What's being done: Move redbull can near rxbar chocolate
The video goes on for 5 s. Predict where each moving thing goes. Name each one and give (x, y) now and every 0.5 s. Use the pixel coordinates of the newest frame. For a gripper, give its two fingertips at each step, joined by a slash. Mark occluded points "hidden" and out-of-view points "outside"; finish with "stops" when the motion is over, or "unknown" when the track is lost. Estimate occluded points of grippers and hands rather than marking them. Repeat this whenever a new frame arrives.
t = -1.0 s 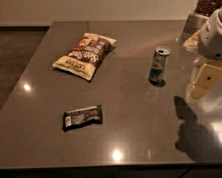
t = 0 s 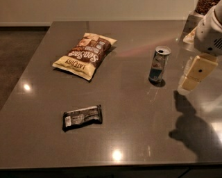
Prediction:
blue and silver Red Bull can: (159, 65) (159, 65) (159, 65) (159, 65) (159, 65) (157, 64) (152, 63) (137, 64) (119, 71) (110, 78) (107, 85)
robot gripper: (181, 92)/(184, 41) (174, 81)/(184, 35) (164, 70)/(179, 32) (158, 67)/(174, 35) (156, 67)/(170, 40) (153, 65)/(163, 45) (147, 59)/(152, 50) (132, 60)/(135, 50) (113, 67)/(115, 55) (104, 75)/(106, 63) (101, 83)/(102, 70)

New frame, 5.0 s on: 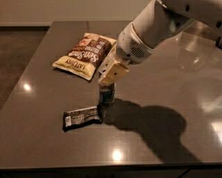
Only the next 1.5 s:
blue and silver Red Bull can: (107, 85) (111, 86) (114, 86) (116, 87)
robot gripper: (101, 83)/(102, 70) (104, 84)/(105, 71) (109, 87)/(111, 68) (111, 91)/(114, 66)

